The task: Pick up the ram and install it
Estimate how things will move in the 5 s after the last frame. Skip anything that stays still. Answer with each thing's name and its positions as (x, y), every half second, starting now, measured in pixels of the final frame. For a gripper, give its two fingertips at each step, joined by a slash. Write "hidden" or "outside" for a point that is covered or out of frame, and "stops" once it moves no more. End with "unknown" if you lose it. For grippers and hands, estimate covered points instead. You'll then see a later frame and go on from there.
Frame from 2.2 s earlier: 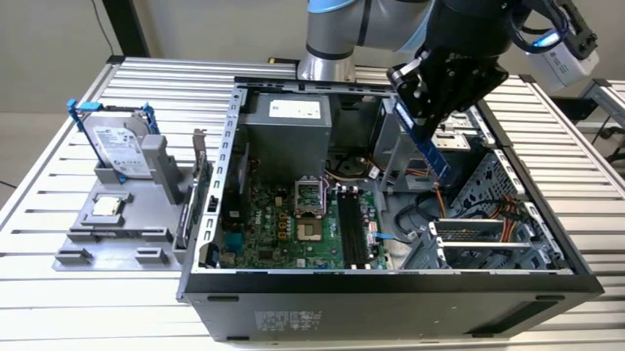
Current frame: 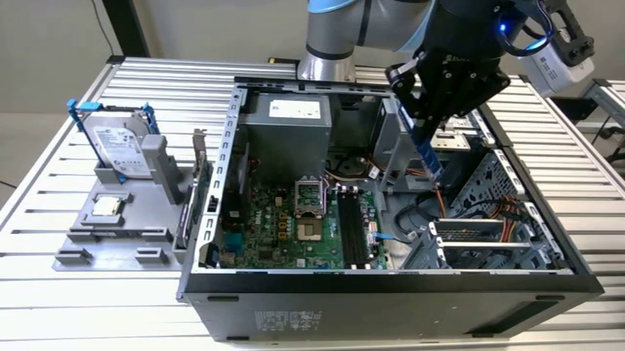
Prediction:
blue RAM stick: (418, 137) (417, 139) (416, 141) (415, 142) (415, 142) (415, 143) (414, 146) (411, 149) (407, 153) (403, 157) (399, 160)
gripper: (421, 137)/(421, 137) (420, 139)/(420, 139) (419, 142)/(419, 142) (418, 142)/(418, 142) (418, 142)/(418, 142) (418, 142)/(418, 142) (416, 145)/(416, 145) (413, 149)/(413, 149) (409, 153)/(409, 153) (406, 158)/(406, 158) (402, 161)/(402, 161)

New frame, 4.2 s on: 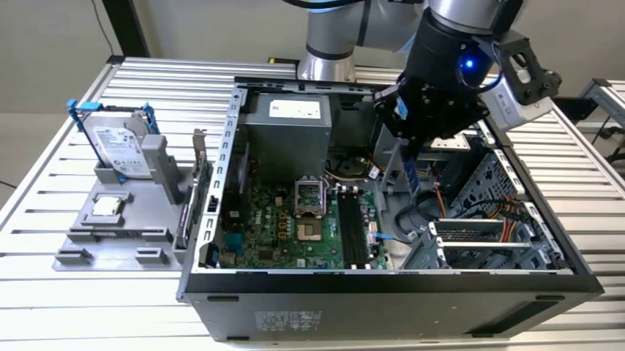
blue RAM stick: (405, 155) (402, 158) (398, 162) (396, 167) (393, 171) (391, 175) (388, 180) (387, 182) (386, 183) (385, 186) (383, 190)
gripper: (408, 155)/(408, 155) (404, 159)/(404, 159) (400, 163)/(400, 163) (396, 168)/(396, 168) (394, 171)/(394, 171) (391, 175)/(391, 175) (388, 179)/(388, 179) (386, 181)/(386, 181) (386, 182)/(386, 182) (384, 185)/(384, 185) (383, 189)/(383, 189)

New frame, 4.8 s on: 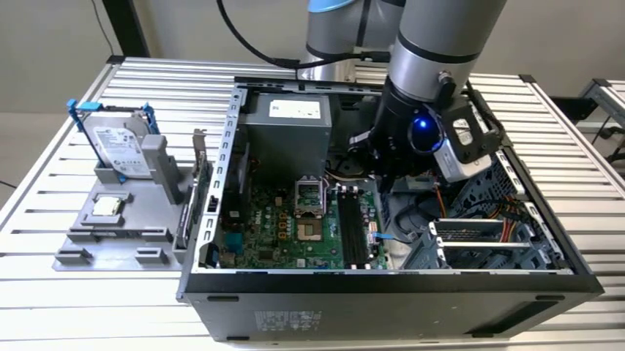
blue RAM stick: (384, 188) (382, 192) (380, 196) (378, 199) (377, 202) (376, 205) (374, 207) (372, 210) (371, 212) (370, 214) (369, 217)
gripper: (384, 187)/(384, 187) (382, 191)/(382, 191) (381, 194)/(381, 194) (379, 197)/(379, 197) (377, 199)/(377, 199) (375, 202)/(375, 202) (374, 205)/(374, 205) (373, 208)/(373, 208) (372, 211)/(372, 211) stops

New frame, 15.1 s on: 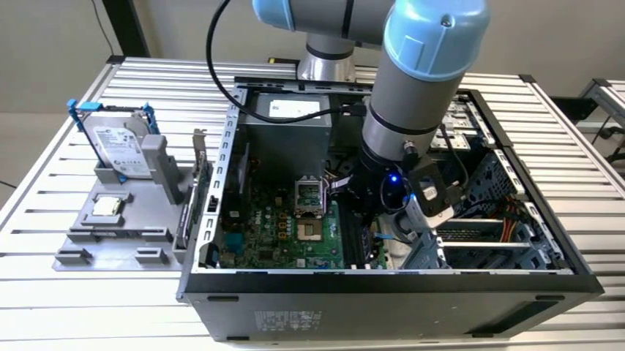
gripper: (365, 222)/(365, 222) (365, 222)/(365, 222) (365, 222)/(365, 222) (365, 222)/(365, 222) (365, 222)/(365, 222) (365, 223)/(365, 223) (364, 223)/(364, 223) (364, 224)/(364, 224) (364, 224)/(364, 224) (392, 220)/(338, 220) (392, 220)/(338, 219)

